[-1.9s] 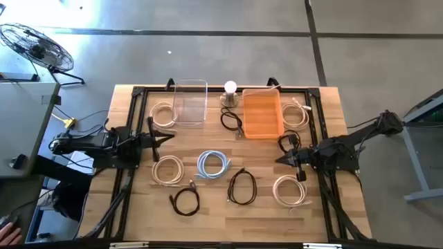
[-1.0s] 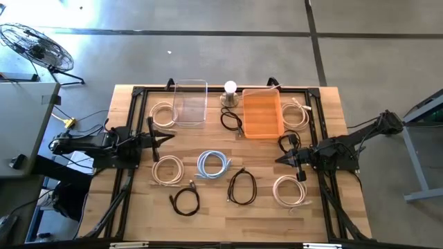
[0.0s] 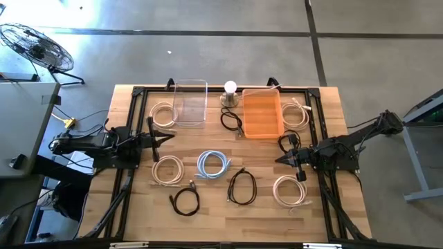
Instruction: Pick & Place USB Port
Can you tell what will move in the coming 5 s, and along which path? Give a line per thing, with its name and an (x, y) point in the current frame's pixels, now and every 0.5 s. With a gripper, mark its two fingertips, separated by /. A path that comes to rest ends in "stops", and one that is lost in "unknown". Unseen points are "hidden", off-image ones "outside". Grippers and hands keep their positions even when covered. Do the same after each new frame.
robot's left gripper: (174, 136)/(174, 136) (174, 136)/(174, 136) (174, 135)/(174, 136) (175, 138)/(175, 138) (175, 142)/(175, 142) (175, 142)/(175, 142) stops
robot's right gripper: (275, 161)/(275, 161) (275, 161)/(275, 161) (275, 158)/(275, 158) (275, 147)/(275, 147) (258, 157)/(258, 156) (247, 167)/(246, 159) (246, 175)/(243, 167) (244, 175)/(241, 167) (240, 179)/(236, 171) (238, 178)/(234, 171) (236, 174)/(236, 173)

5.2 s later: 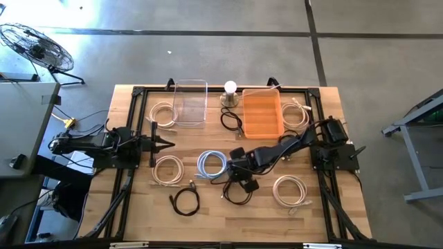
black coiled cable: (238, 188) (231, 187) (217, 171) (196, 144) (195, 128) (191, 123) (189, 124) (186, 124) (186, 123) (187, 119) (183, 107)
robot's left gripper: (175, 146)/(175, 146) (175, 145)/(175, 147) (176, 143)/(174, 153) (180, 140)/(178, 150) (184, 142)/(183, 152) (183, 129)/(185, 140) (183, 132)/(183, 143) (184, 130)/(185, 142) (192, 136)/(192, 137) (191, 132)/(191, 132) (182, 117)/(182, 117)
robot's right gripper: (237, 175)/(237, 174) (232, 172)/(232, 170) (218, 153)/(218, 152) (202, 131)/(202, 129) (203, 113)/(203, 112) (198, 110)/(198, 109) (196, 110)/(197, 109) (192, 111)/(192, 109) (194, 111)/(194, 109) (196, 118)/(196, 114) (212, 121)/(212, 116)

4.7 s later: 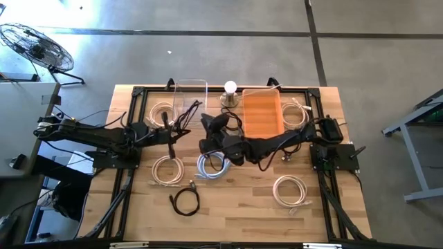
black coiled cable: (187, 117) (181, 100) (186, 99) (188, 111) (192, 108) stops
robot's left gripper: (191, 129)/(191, 129) (183, 112)/(183, 112) (186, 109)/(186, 109) (187, 109)/(187, 112) (188, 103)/(189, 110) (180, 108)/(180, 116) (172, 119)/(171, 127) (179, 126)/(178, 134) (182, 127)/(181, 135) stops
robot's right gripper: (203, 119)/(203, 115) (214, 119)/(215, 114) (217, 121)/(219, 117) (218, 124)/(220, 120) (219, 124)/(220, 120) (229, 126)/(231, 121) (261, 120)/(268, 114) (283, 108)/(289, 103) (298, 101)/(304, 98) (296, 108)/(305, 102) (299, 115)/(309, 109)

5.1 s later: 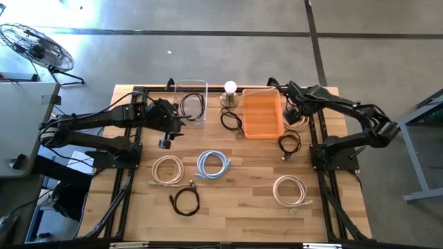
white coiled cable: (295, 115) (294, 115) (294, 115) (294, 116) (294, 119) (292, 113) (274, 105) (262, 109) (260, 111) (257, 114) (257, 114)
small black coiled cable: (289, 144) (289, 144) (289, 144) (290, 145) (295, 149) stops
robot's right gripper: (300, 116)/(311, 110) (298, 117)/(308, 112) (296, 123)/(306, 119) (295, 123)/(302, 121) (305, 121)/(305, 121) (303, 109)/(304, 109) (285, 99)/(285, 99) (263, 108)/(264, 108) (260, 106)/(267, 100) (272, 137)/(276, 129) (289, 163)/(292, 155)

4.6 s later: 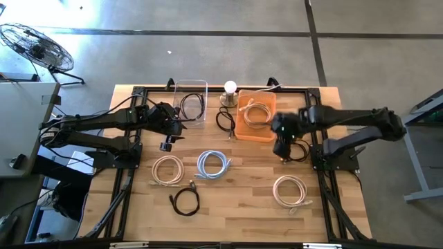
small black coiled cable: (296, 151) (296, 151) (296, 151) (277, 152) (258, 154) (241, 161) (229, 173) (224, 172) (220, 166) (220, 163) (221, 162)
robot's left gripper: (187, 129)/(185, 138) (188, 128)/(187, 137) (189, 129)/(188, 137) (194, 131)/(191, 139) (202, 139)/(198, 147) (213, 153)/(208, 161) (216, 156)/(211, 163) (217, 157)/(211, 165) (220, 160)/(215, 167) (220, 159)/(219, 160) (220, 157)/(220, 157)
robot's right gripper: (275, 146)/(278, 138) (291, 163)/(294, 156) (293, 163)/(296, 156) (284, 154)/(285, 153) (254, 160)/(254, 160) (240, 176)/(240, 176) (233, 184)/(233, 184) (229, 183)/(229, 183) (224, 176)/(224, 176) (224, 175)/(224, 175) (222, 170)/(220, 162)

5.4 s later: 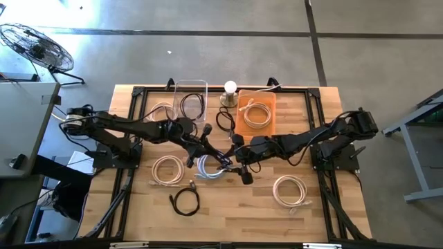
small black coiled cable: (221, 160) (205, 134) (191, 110) stops
robot's left gripper: (218, 153)/(218, 153) (199, 127)/(199, 127) (183, 106)/(183, 107) (185, 106)/(185, 106) (185, 103)/(185, 104) (186, 101)/(185, 106) (181, 96)/(180, 103) (163, 120)/(161, 127) (162, 123)/(159, 129) (161, 119)/(159, 126) (159, 119)/(158, 125)
robot's right gripper: (222, 171)/(220, 159) (225, 161)/(225, 150) (227, 156)/(229, 146) (227, 157)/(229, 147) (227, 160)/(229, 150) (228, 160)/(230, 150) (229, 160)/(230, 150) (230, 162)/(232, 152) stops

